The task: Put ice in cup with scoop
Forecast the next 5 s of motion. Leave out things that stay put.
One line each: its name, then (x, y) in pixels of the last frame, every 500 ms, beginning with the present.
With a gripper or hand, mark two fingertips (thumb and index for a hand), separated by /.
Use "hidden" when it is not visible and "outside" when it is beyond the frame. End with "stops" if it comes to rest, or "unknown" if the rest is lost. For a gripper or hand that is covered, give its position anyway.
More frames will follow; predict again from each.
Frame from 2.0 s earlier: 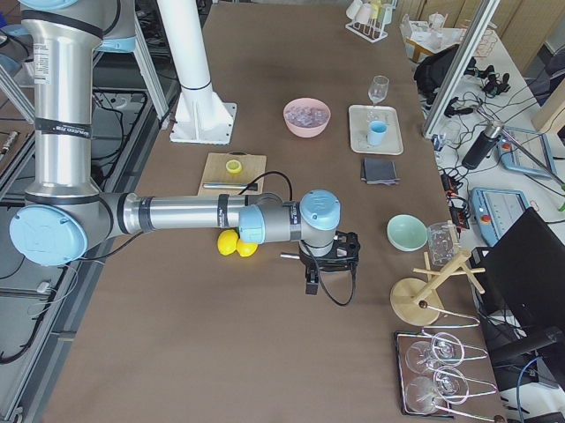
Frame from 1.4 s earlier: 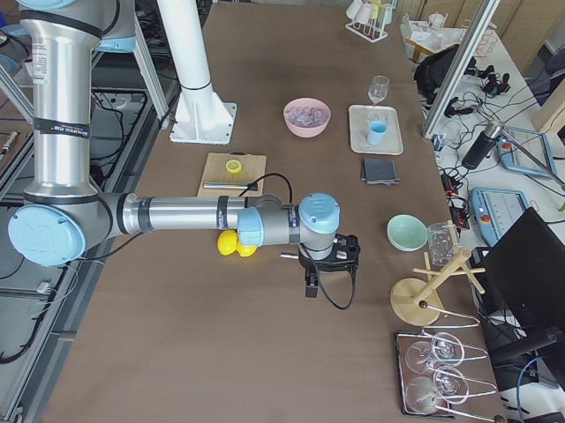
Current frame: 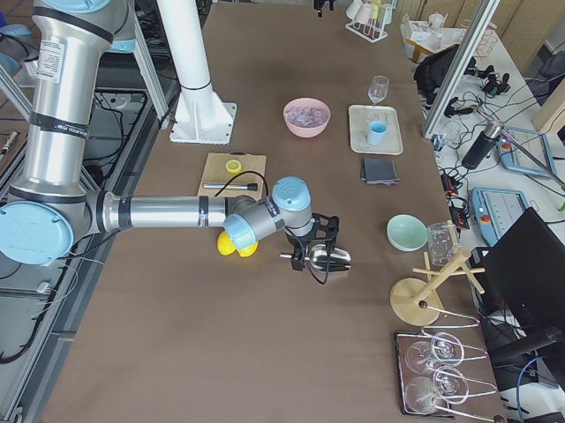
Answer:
metal ice scoop: (324, 258) (324, 258) (324, 258) (324, 258) (324, 258) (324, 246) (325, 231) (338, 201) (348, 173) (340, 160) (330, 140)
robot's left gripper: (332, 10)/(321, 16) (328, 41)/(314, 44) (325, 68)/(308, 68) (314, 88)/(296, 88) (314, 93)/(296, 95) (314, 94)/(296, 96) (314, 101)/(296, 102) (316, 103)/(298, 105) stops
robot's right gripper: (308, 240)/(303, 266) (301, 244)/(295, 269) (300, 250)/(295, 272) (296, 249)/(292, 270) (291, 247)/(287, 266) (287, 254)/(286, 261) (284, 232)/(283, 238) (301, 208)/(303, 213) (319, 183)/(322, 187) (316, 173)/(322, 176) (308, 151)/(314, 152)

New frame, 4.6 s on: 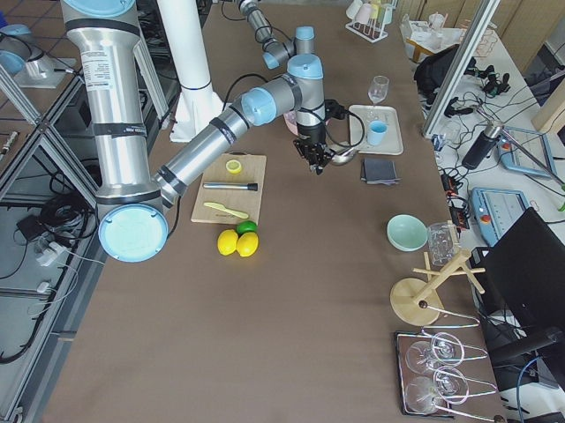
metal ice scoop: (339, 158) (328, 136) (317, 115) (312, 113) stops
robot's right gripper: (313, 170)/(319, 172) (309, 146)/(315, 146) (309, 120)/(315, 120) (313, 109)/(319, 109) (308, 108)/(313, 108) (302, 112)/(307, 113) (303, 116)/(309, 116) (306, 116)/(311, 116) (307, 118)/(312, 117) (305, 123)/(310, 122) (306, 118)/(311, 117)

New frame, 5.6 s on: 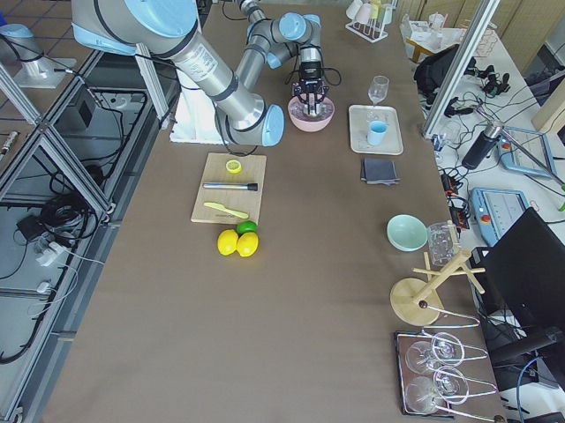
metal ice scoop: (311, 110) (311, 111) (312, 111) (313, 110) (314, 109) (314, 108) (315, 107) (316, 110) (318, 112) (333, 114) (350, 115)
robot's right gripper: (309, 115)/(314, 115) (309, 118)/(314, 118) (308, 125)/(314, 125) (310, 127)/(315, 127) (310, 131)/(316, 131) (305, 136)/(310, 136) (301, 138)/(306, 138) (299, 139)/(304, 140) (303, 136)/(308, 137) (311, 134)/(316, 136) (321, 135)/(324, 138)

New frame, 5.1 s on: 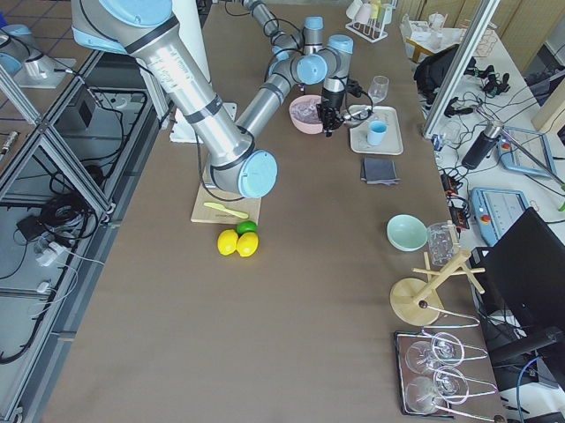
metal ice scoop: (354, 115) (366, 119) (369, 122) (367, 124) (367, 124) (367, 124) (358, 138) (349, 152) (341, 179) (334, 206) (327, 234)
robot's left gripper: (324, 96)/(306, 97) (330, 79)/(312, 79) (331, 67)/(314, 68) (331, 57)/(317, 61) (334, 32)/(325, 39) (335, 2)/(329, 10) outside outside outside stops
robot's right gripper: (324, 134)/(327, 137) (340, 129)/(343, 132) (345, 129)/(348, 132) (343, 127)/(347, 130) (345, 124)/(349, 127) (345, 123)/(349, 125) (338, 124)/(342, 126) (314, 154)/(317, 157) (298, 189)/(298, 193) (291, 215)/(291, 220) (287, 231)/(287, 236)

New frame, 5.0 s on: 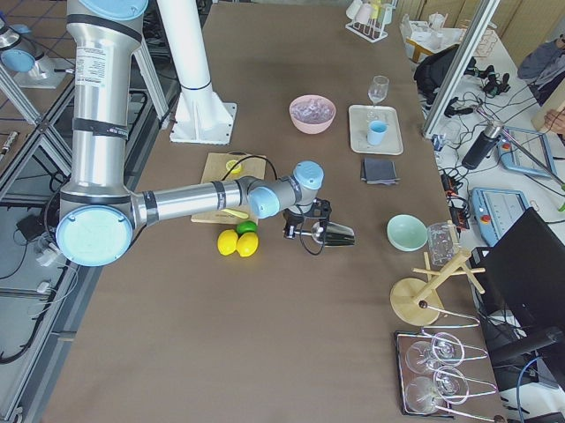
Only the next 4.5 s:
metal ice scoop: (328, 234) (325, 239) (322, 240) stops
human hand: (550, 115)/(545, 123) (550, 115)/(545, 123) (550, 115)/(545, 123) (550, 115)/(545, 123) (549, 116)/(543, 124) (547, 118)/(541, 128) (547, 119)/(542, 128) (549, 121)/(544, 130) (554, 126)/(549, 133) (557, 134)/(551, 140)
robot's right gripper: (287, 230)/(287, 236) (285, 236)/(284, 241) (284, 236)/(283, 242) (284, 224)/(282, 241) (293, 212)/(290, 236) (299, 220)/(300, 247) (293, 252)/(298, 283) (284, 268)/(288, 301) (278, 274)/(281, 307) (280, 277)/(279, 310)

